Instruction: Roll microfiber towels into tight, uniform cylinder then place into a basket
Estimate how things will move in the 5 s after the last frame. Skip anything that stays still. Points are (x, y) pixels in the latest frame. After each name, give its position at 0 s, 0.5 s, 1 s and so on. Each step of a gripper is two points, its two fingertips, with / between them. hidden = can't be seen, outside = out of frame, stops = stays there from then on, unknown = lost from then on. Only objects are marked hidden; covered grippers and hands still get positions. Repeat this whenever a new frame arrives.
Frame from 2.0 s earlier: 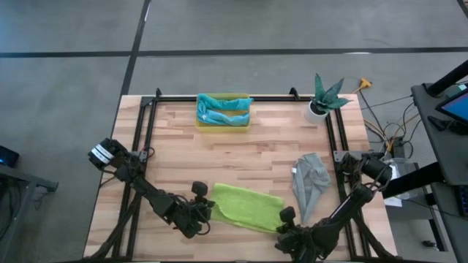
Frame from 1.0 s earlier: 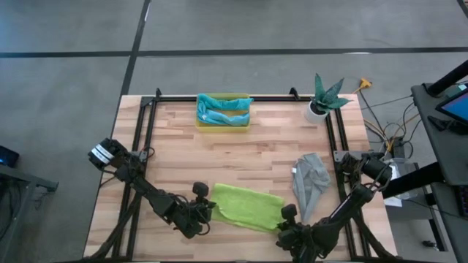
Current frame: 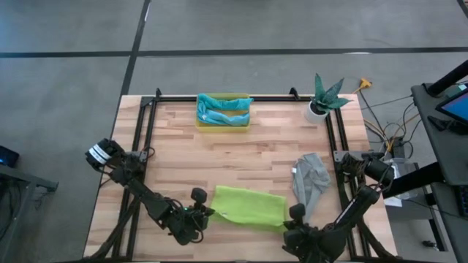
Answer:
robot's left gripper: (215, 210)/(215, 210) (215, 211)/(215, 211) (215, 216)/(215, 216) (215, 220)/(215, 220) (215, 221)/(215, 221) (219, 224)/(215, 230) (221, 219)/(216, 227) (224, 217)/(220, 226) (225, 218)/(220, 227) (224, 215)/(220, 224) (226, 212)/(223, 220)
robot's right gripper: (283, 223)/(283, 222) (287, 222)/(287, 222) (288, 228)/(288, 228) (287, 231)/(287, 230) (287, 234)/(287, 230) (283, 236)/(283, 232) (281, 235)/(281, 231) (281, 234)/(281, 231) (281, 241)/(279, 235) (281, 236)/(280, 228) (279, 234)/(279, 234)

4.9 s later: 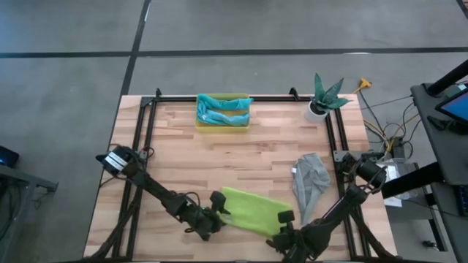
green microfiber towel: (254, 212) (251, 211) (247, 211) (245, 209) (246, 204) (246, 199) (246, 197) (246, 198) stops
robot's left gripper: (227, 211)/(223, 219) (225, 220)/(224, 221) (219, 222)/(219, 222) (215, 225)/(215, 225) (216, 224)/(216, 224) (218, 210)/(218, 210) (220, 208)/(220, 208) (220, 209)/(219, 211) (223, 201)/(220, 211) (223, 203)/(221, 208) (221, 205)/(221, 205)
robot's right gripper: (279, 235)/(279, 233) (275, 232)/(275, 232) (274, 224)/(274, 224) (274, 228)/(274, 228) (269, 218)/(269, 218) (275, 202)/(275, 202) (274, 206)/(274, 206) (275, 209)/(275, 209) stops

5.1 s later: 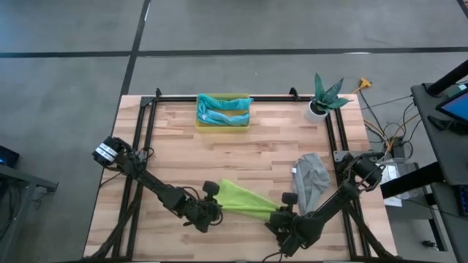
green microfiber towel: (246, 202) (246, 212) (248, 212) (250, 212) (251, 213) stops
robot's left gripper: (221, 207)/(221, 207) (216, 218)/(216, 219) (219, 210)/(219, 210) (222, 206)/(222, 206) (227, 204)/(227, 204) (225, 205)/(225, 205) (224, 205)/(224, 205) (225, 206)/(225, 206) (226, 203)/(224, 207) (222, 196)/(219, 204) (223, 195)/(221, 203)
robot's right gripper: (277, 211)/(277, 211) (278, 225)/(278, 225) (282, 220)/(282, 220) (284, 223)/(284, 223) (285, 222)/(285, 222) (286, 225)/(286, 225) (283, 233)/(283, 233) (284, 231)/(283, 229) stops

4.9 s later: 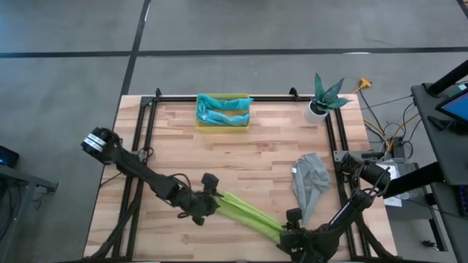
green microfiber towel: (252, 216) (252, 216) (252, 216) (252, 216) (253, 216) (254, 217) (254, 217) (254, 217) (254, 218) (254, 221) (255, 226)
robot's left gripper: (223, 196)/(220, 205) (234, 198)/(231, 204) (239, 206)/(234, 213) (238, 212)/(233, 218) (237, 212)/(236, 214) (236, 214)/(236, 214) (236, 215)/(236, 216) (236, 216)/(236, 216) (236, 218)/(236, 218) (236, 219)/(236, 220) (231, 227)/(231, 227)
robot's right gripper: (284, 233)/(283, 227) (283, 232)/(283, 226) (283, 232)/(282, 226) (283, 232)/(282, 226) (282, 233)/(282, 227) (283, 234)/(282, 228) (277, 244)/(276, 236) (277, 250)/(275, 239) (274, 240)/(273, 231) (273, 239)/(273, 233) (272, 237)/(272, 236)

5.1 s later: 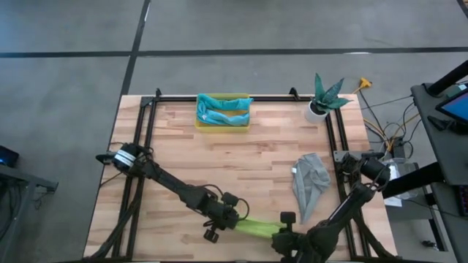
green microfiber towel: (255, 227) (258, 221) (257, 225) (255, 227) (256, 223) (257, 207) (252, 216) (248, 224) (248, 225) (247, 223) (245, 221)
robot's left gripper: (230, 226)/(230, 226) (231, 225)/(231, 225) (229, 226)/(229, 226) (229, 226)/(229, 226) (230, 225)/(230, 225) (231, 194)/(231, 194) (226, 211)/(226, 211) (220, 227)/(220, 227) (223, 222)/(223, 222) (223, 218)/(223, 219) (228, 210)/(224, 218)
robot's right gripper: (272, 237)/(272, 237) (277, 229)/(277, 229) (275, 237)/(275, 237) (273, 243)/(273, 243) (275, 239)/(275, 239) (275, 208)/(275, 207) (273, 223)/(273, 223) (270, 238)/(270, 238) (268, 238)/(268, 238) stops

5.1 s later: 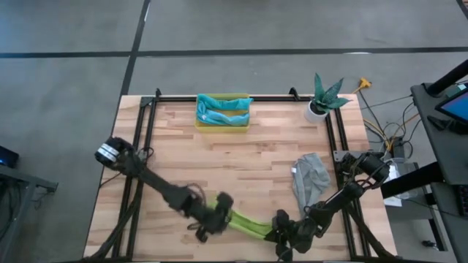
robot's left gripper: (231, 220)/(226, 227) (227, 230)/(227, 230) (231, 217)/(230, 217) (232, 213)/(232, 213) stops
robot's right gripper: (266, 238)/(266, 238) (265, 238)/(265, 238) (265, 238)/(265, 238) (265, 238)/(265, 237) (266, 242)/(265, 234) (267, 249)/(266, 243) (262, 239)/(262, 239) (265, 235)/(265, 235) (267, 229)/(267, 229) (267, 228)/(267, 228) (270, 239)/(270, 239)

